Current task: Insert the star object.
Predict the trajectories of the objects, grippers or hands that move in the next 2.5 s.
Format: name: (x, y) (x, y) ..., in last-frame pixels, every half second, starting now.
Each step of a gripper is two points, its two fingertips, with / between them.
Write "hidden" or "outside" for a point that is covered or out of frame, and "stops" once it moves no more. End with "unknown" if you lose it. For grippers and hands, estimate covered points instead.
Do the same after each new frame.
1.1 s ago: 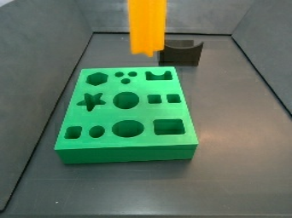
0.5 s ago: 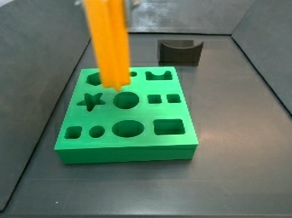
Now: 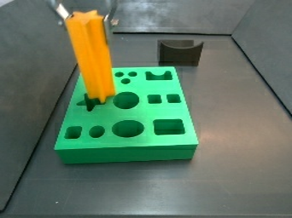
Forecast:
orange star peg: (93, 57) (84, 60) (81, 61) (75, 63) (71, 67) (75, 78)
green board with shaped holes: (127, 112) (124, 114) (121, 116) stops
robot gripper: (75, 46)/(109, 42) (64, 50)/(98, 46) (60, 50)/(95, 47) (53, 54)/(88, 50) (49, 59)/(84, 55) (55, 72)/(89, 68)

